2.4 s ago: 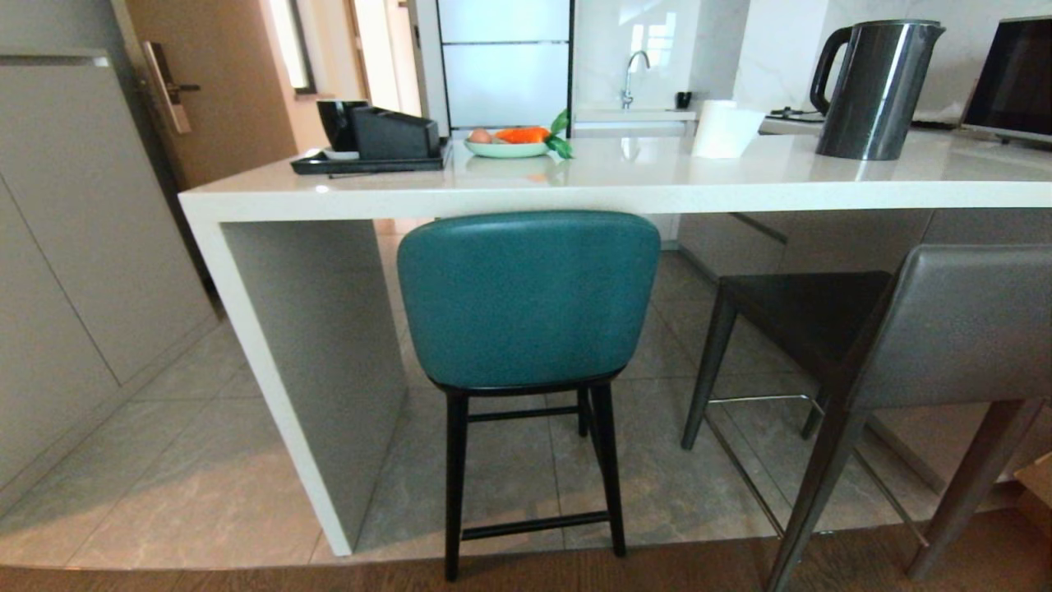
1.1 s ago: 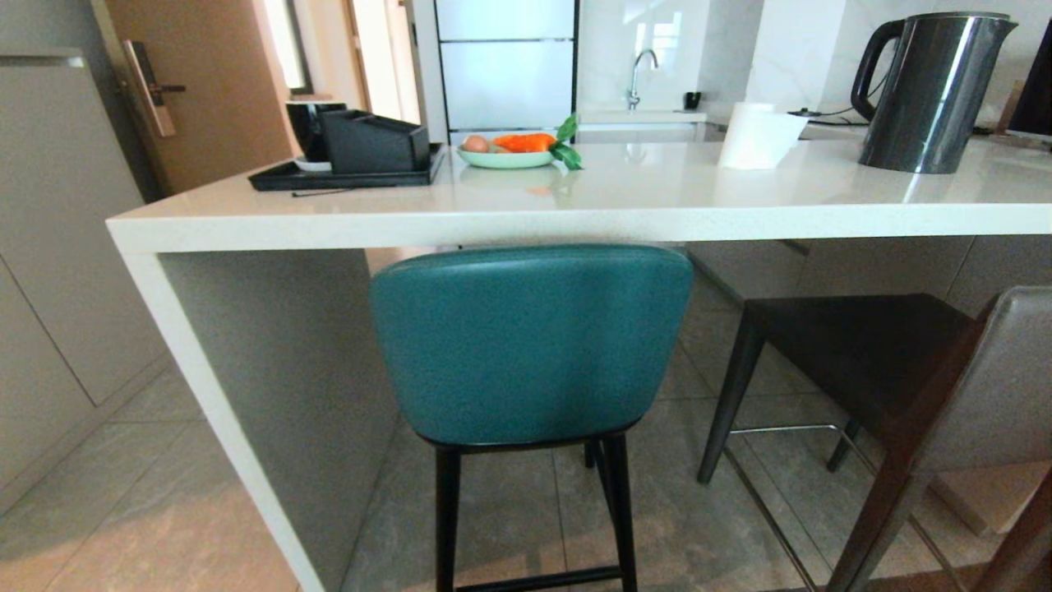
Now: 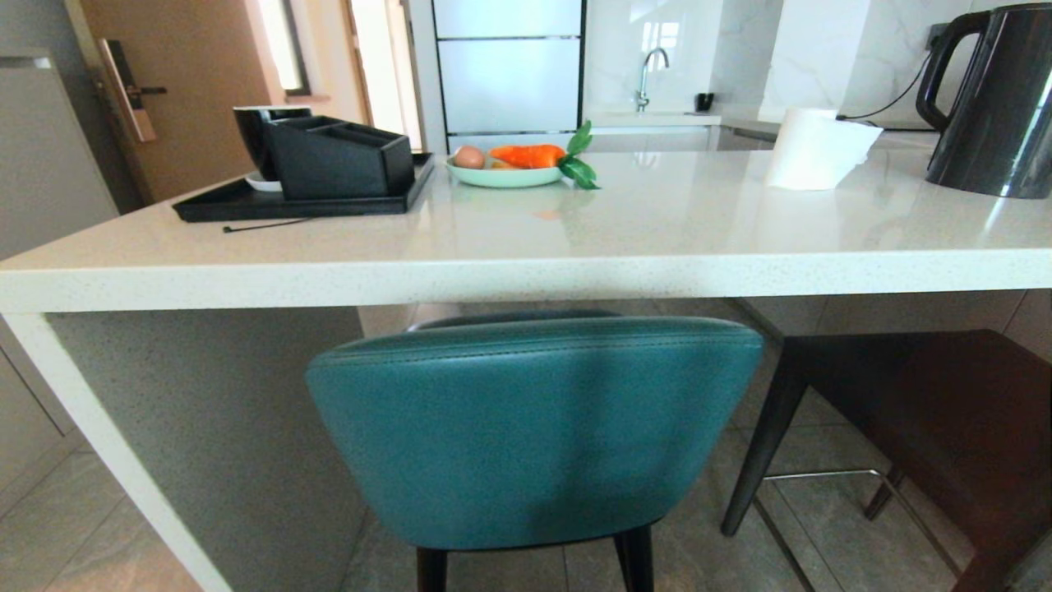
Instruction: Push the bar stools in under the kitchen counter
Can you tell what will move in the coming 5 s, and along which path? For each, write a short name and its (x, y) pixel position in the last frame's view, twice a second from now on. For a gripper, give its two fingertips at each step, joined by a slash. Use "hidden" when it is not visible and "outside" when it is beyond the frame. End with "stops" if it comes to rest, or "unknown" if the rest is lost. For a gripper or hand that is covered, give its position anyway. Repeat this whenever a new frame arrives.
robot's left gripper: outside outside (69, 560)/(73, 561) (218, 423)/(221, 423) (300, 379)/(303, 379) (339, 373)/(341, 374) (356, 371)/(358, 371) (354, 358)/(356, 359) (356, 364)/(359, 365) (360, 369)/(363, 369) (353, 373)/(355, 374)
robot's right gripper: outside (806, 418)/outside outside (990, 431)/(993, 430) (878, 373)/(880, 372) (809, 354)/(811, 353) (755, 342)/(757, 341) (756, 338)/(758, 337) (718, 347)/(721, 346) (702, 351)/(704, 350) (700, 352)/(702, 351)

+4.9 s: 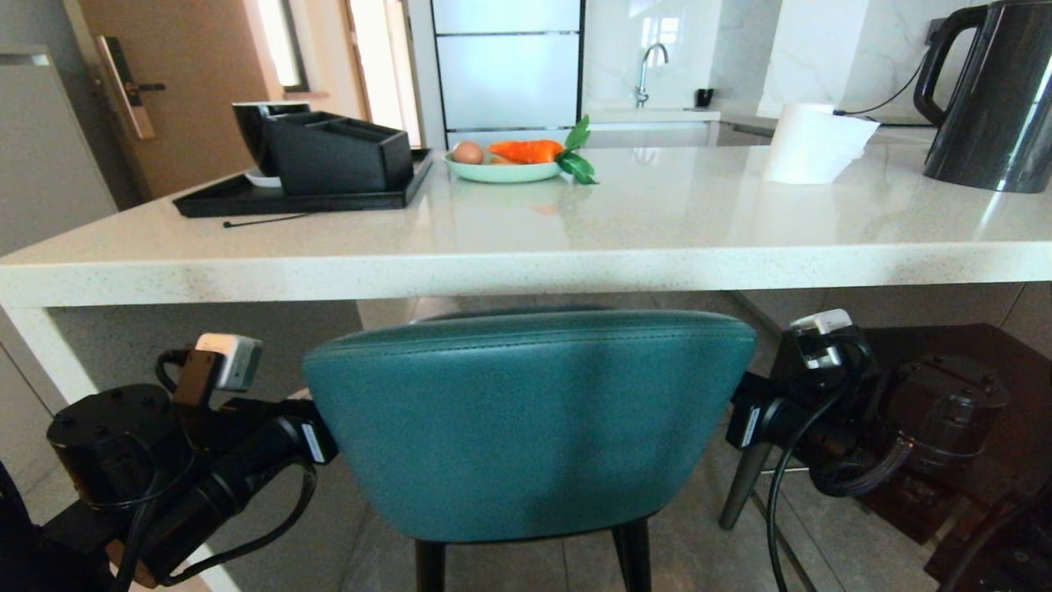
robot's left gripper: (354, 372)/(356, 373) (372, 385)/(374, 386) (372, 388)/(374, 389) (373, 390)/(376, 390) (375, 380)/(377, 380) (380, 357)/(382, 358) (359, 374)/(362, 375) (367, 378)/(369, 379) (358, 393)/(361, 394) (351, 403)/(354, 404) (360, 381)/(363, 382)

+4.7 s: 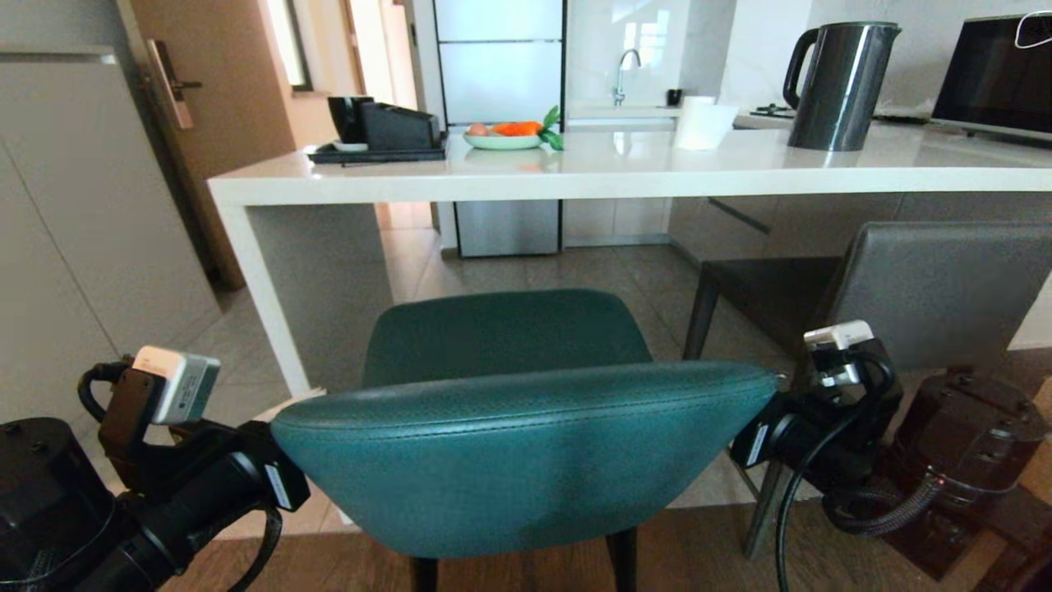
teal bar stool: (523, 436) (524, 447) (500, 457) (482, 462) (500, 457) (510, 455) (511, 455) (500, 457) (466, 462) (462, 465) (457, 465)
robot's left gripper: (356, 393)/(359, 394) (363, 376)/(365, 377) (334, 413)/(337, 414) (288, 432)/(291, 432) (309, 387)/(312, 388) (336, 395)/(339, 395) (321, 399)/(324, 399) (303, 411)/(306, 412) (299, 411)/(302, 411) (300, 404)/(303, 405) (293, 423)/(295, 423)
robot's right gripper: (693, 366)/(695, 365) (693, 365)/(695, 364) (690, 375)/(693, 374) (685, 386)/(687, 385) (727, 420)/(729, 418) (747, 434)/(749, 433) (741, 385)/(744, 384) (688, 360)/(690, 359) (651, 395)/(653, 393) (656, 418)/(658, 416) (646, 395)/(648, 394)

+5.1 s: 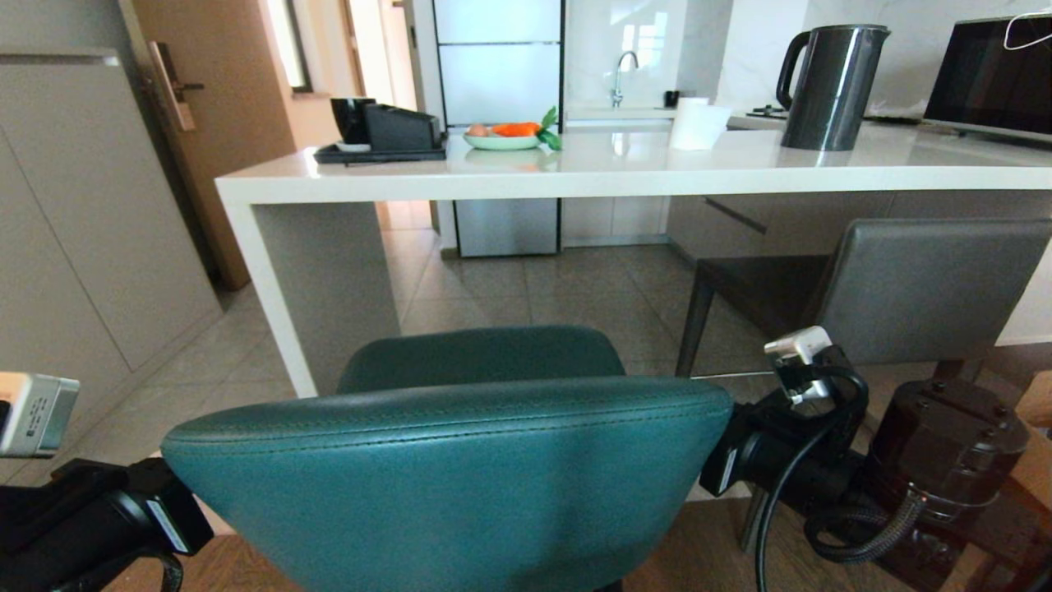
teal bar stool: (455, 465) (457, 466) (459, 467) (459, 467) (459, 467) (459, 467) (459, 467) (459, 466) (459, 466) (468, 451) (459, 442)
robot's left gripper: (287, 429)/(290, 430) (266, 423)/(269, 423) (156, 431)/(159, 431) outside outside outside outside outside outside stops
robot's right gripper: (642, 393)/(644, 391) (670, 388)/(672, 386) (798, 344)/(801, 343) (1001, 367)/(1004, 366) outside outside outside outside stops

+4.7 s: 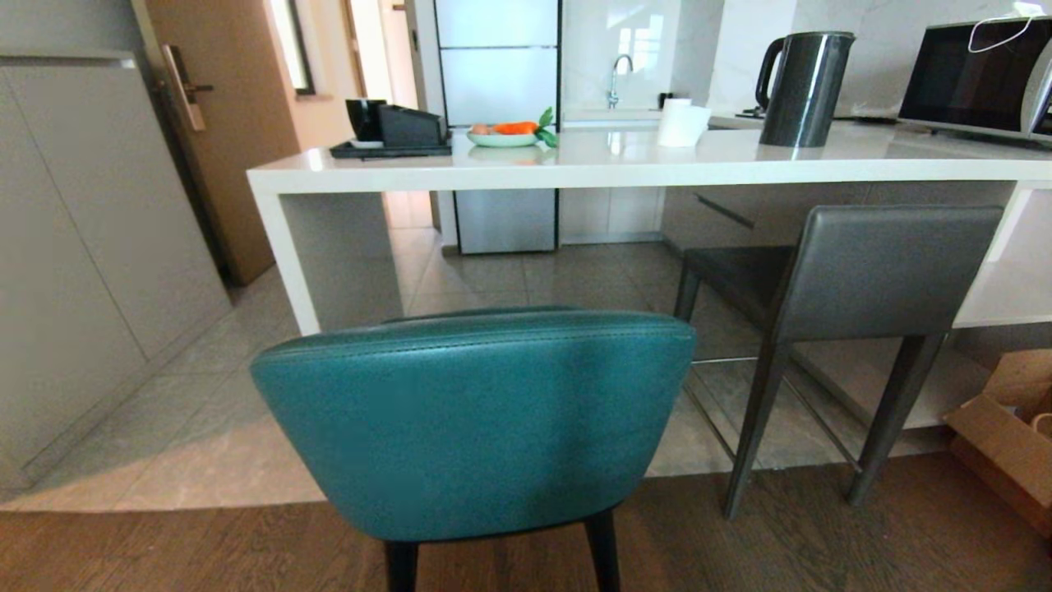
teal bar stool: (473, 442) (430, 442) (322, 442) (253, 442) (219, 442) (184, 440) (152, 438) (126, 437) (110, 446) (99, 463) (88, 481)

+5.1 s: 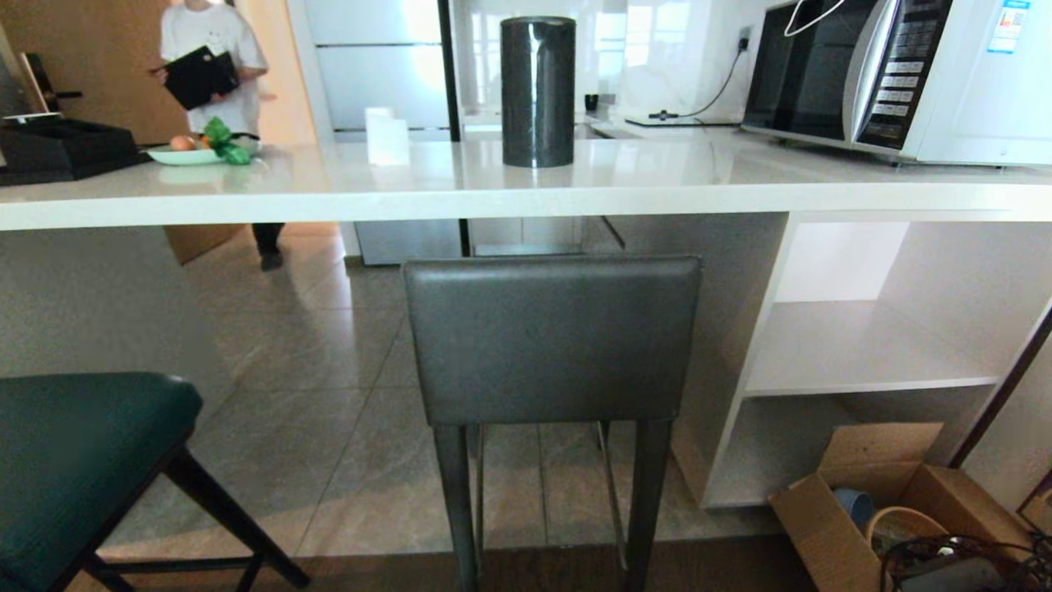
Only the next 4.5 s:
teal bar stool: (86, 485) (63, 509) (46, 526) stops
robot's left gripper: outside outside outside outside outside outside (142, 408)/(146, 408) (289, 381)/(291, 382) (326, 377)/(329, 377) (341, 359)/(343, 359)
robot's right gripper: outside outside outside outside outside outside (1044, 427)/(1047, 426) (890, 370)/(893, 369) (821, 349)/(823, 348) (791, 341)/(793, 341)

